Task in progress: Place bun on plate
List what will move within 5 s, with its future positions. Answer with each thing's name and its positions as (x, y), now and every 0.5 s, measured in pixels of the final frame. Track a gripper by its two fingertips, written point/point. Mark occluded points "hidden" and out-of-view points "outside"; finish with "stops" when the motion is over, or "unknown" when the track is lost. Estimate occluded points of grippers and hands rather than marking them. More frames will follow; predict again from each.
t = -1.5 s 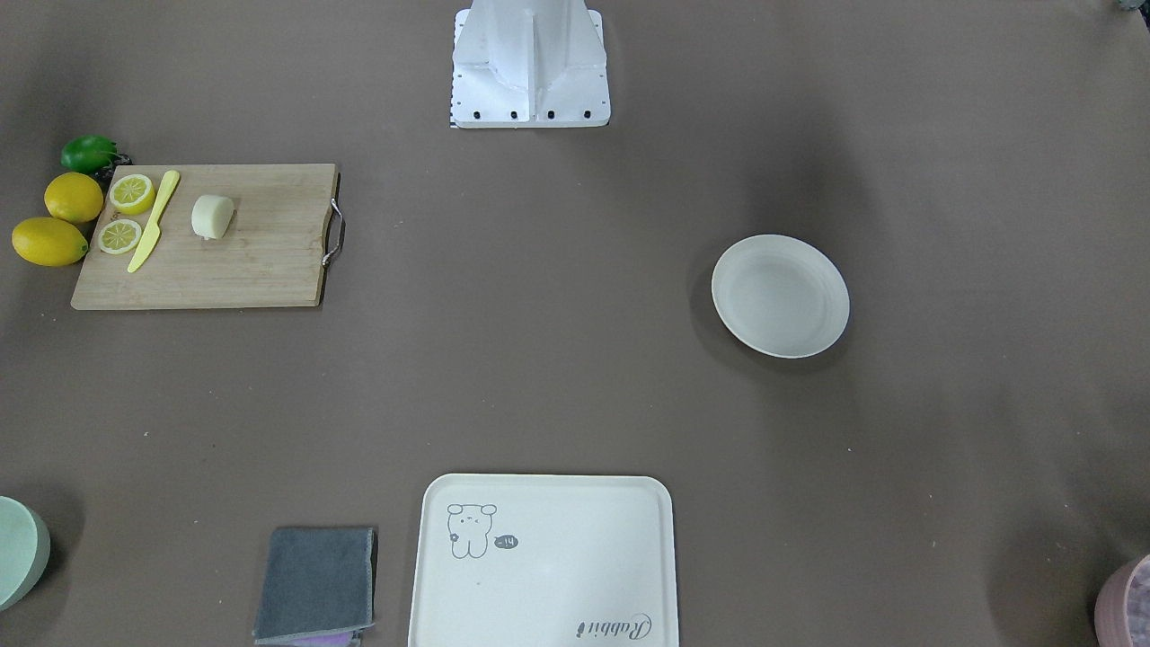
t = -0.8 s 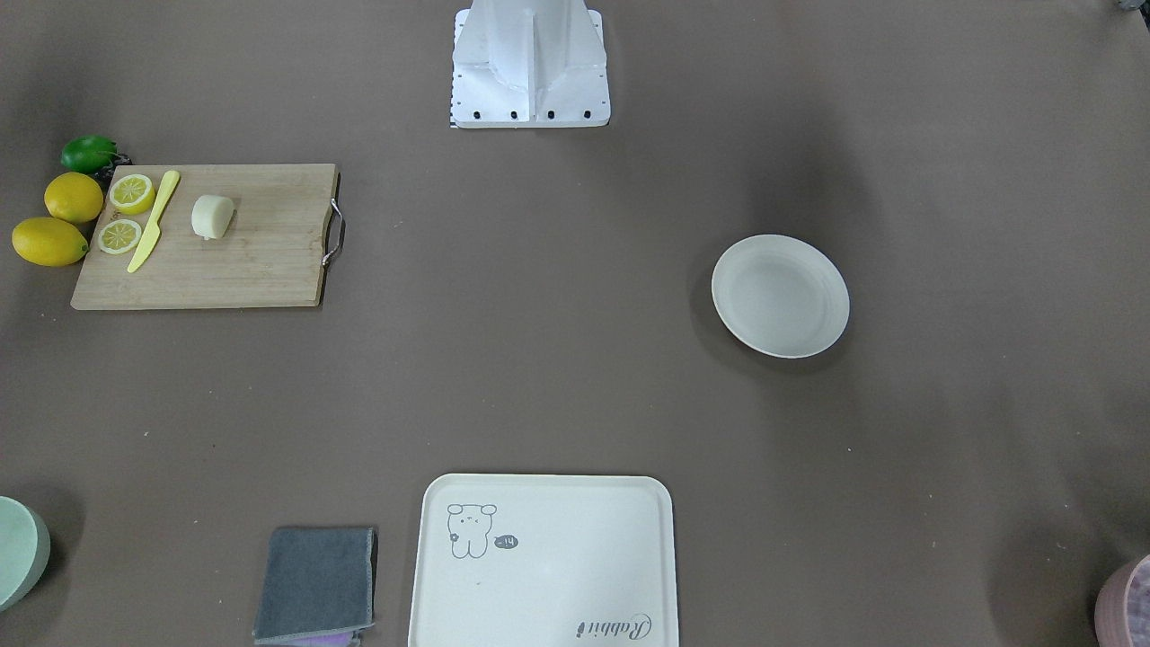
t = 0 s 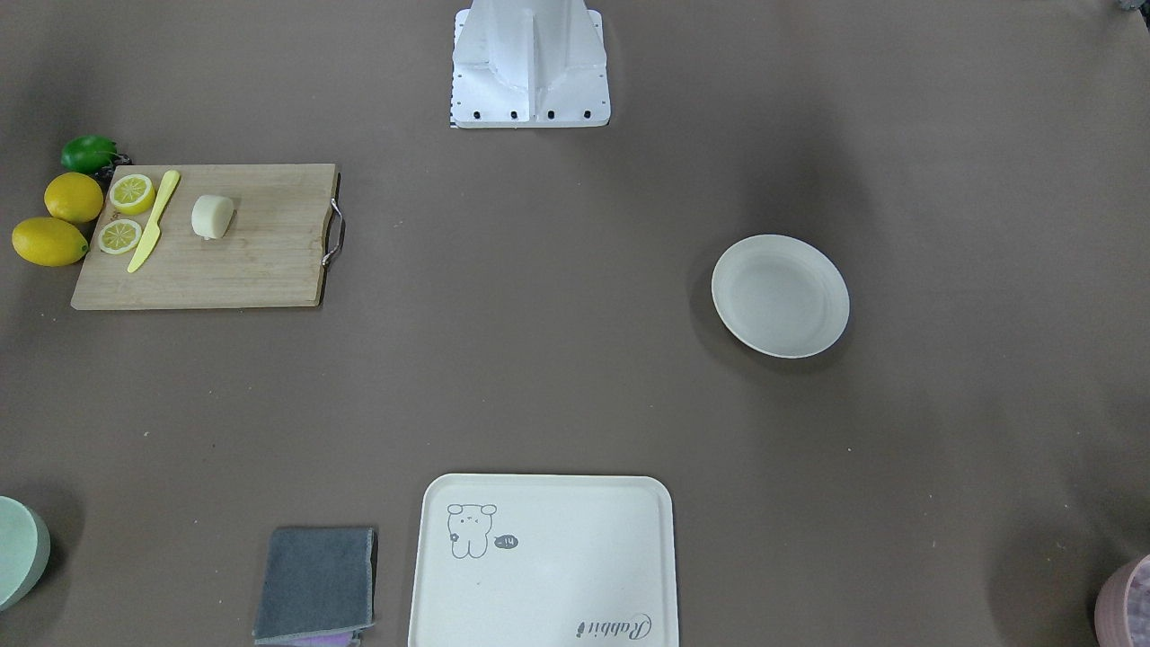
round white plate: (780, 297) (780, 297) (780, 297) (780, 297) (780, 297) (780, 297) (780, 297) (780, 297) (780, 297) (769, 299) (751, 303)
robot's left gripper: outside outside outside outside outside (1074, 294)/(1007, 279) (955, 292)/(897, 277) (890, 308)/(838, 296) (871, 316)/(829, 306) (848, 313)/(833, 309) (817, 313)/(815, 312)
robot's right gripper: outside outside outside outside outside outside (81, 263)/(0, 275) (91, 263)/(12, 275) stops

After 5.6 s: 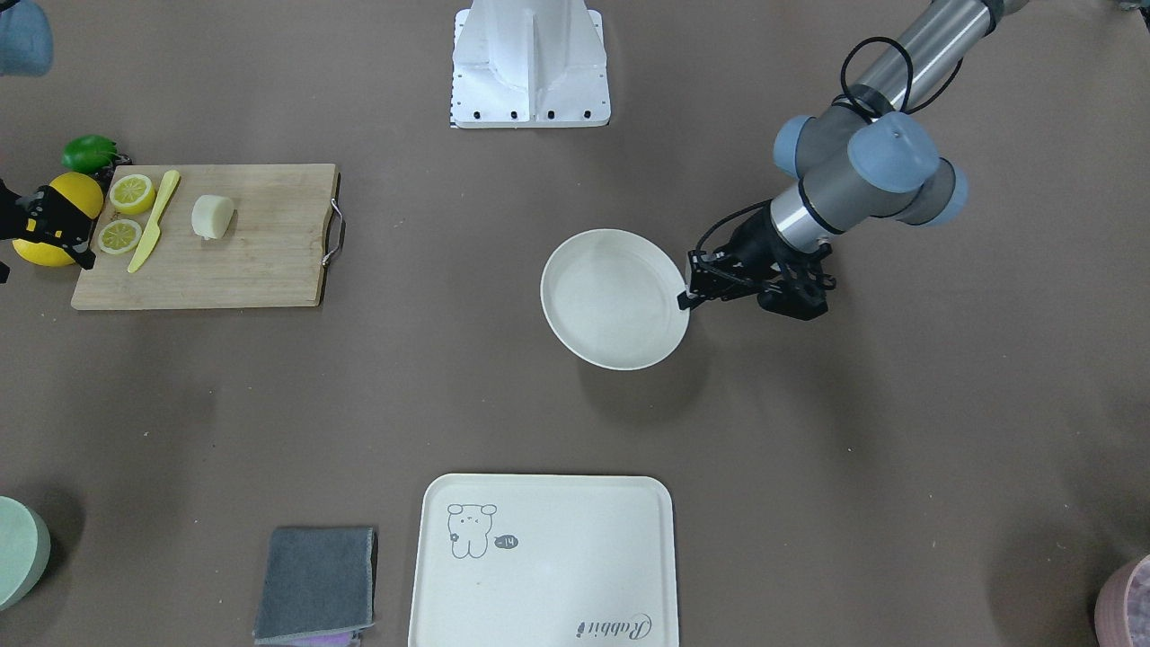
round white plate: (615, 298) (566, 279) (533, 267) stops
white bun: (212, 216) (212, 216) (212, 216) (212, 216) (212, 216) (212, 216) (212, 216) (212, 216) (213, 216) (232, 218) (282, 226)
robot's left gripper: (686, 306)/(684, 306) (614, 279)/(612, 278) (600, 269)/(598, 269) (618, 271)/(589, 265) (744, 288)/(687, 277) (951, 299)/(888, 284) (1020, 296)/(954, 281) stops
robot's right gripper: (90, 265)/(10, 278) (90, 264)/(11, 276) (90, 263)/(11, 276) (92, 264)/(13, 275) (161, 252)/(88, 257) (228, 227)/(161, 229) (216, 216)/(155, 215) (241, 219)/(183, 218) (238, 226)/(194, 224) (240, 221)/(220, 221) (273, 224)/(266, 224)

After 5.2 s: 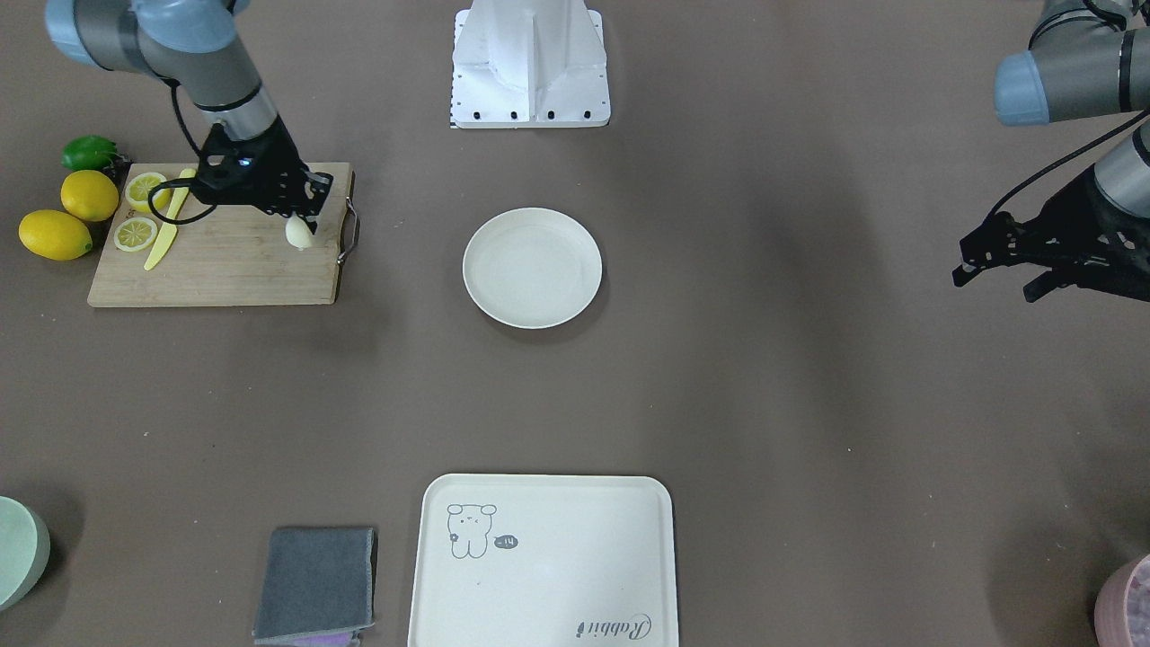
white bun: (300, 228) (441, 249) (516, 257) (512, 265) (487, 271) stops
robot's left gripper: (1025, 296)/(958, 281) (1024, 295)/(958, 280) (1025, 293)/(959, 279) (1025, 294)/(960, 280) (1058, 287)/(992, 276) outside/(1148, 237) outside outside stops
robot's right gripper: (313, 234)/(308, 233) (460, 258)/(453, 257) (539, 268)/(508, 265) (561, 258)/(499, 253) (555, 258)/(492, 254) (513, 267)/(448, 264) (382, 302)/(309, 303) (134, 292)/(50, 302) outside outside outside

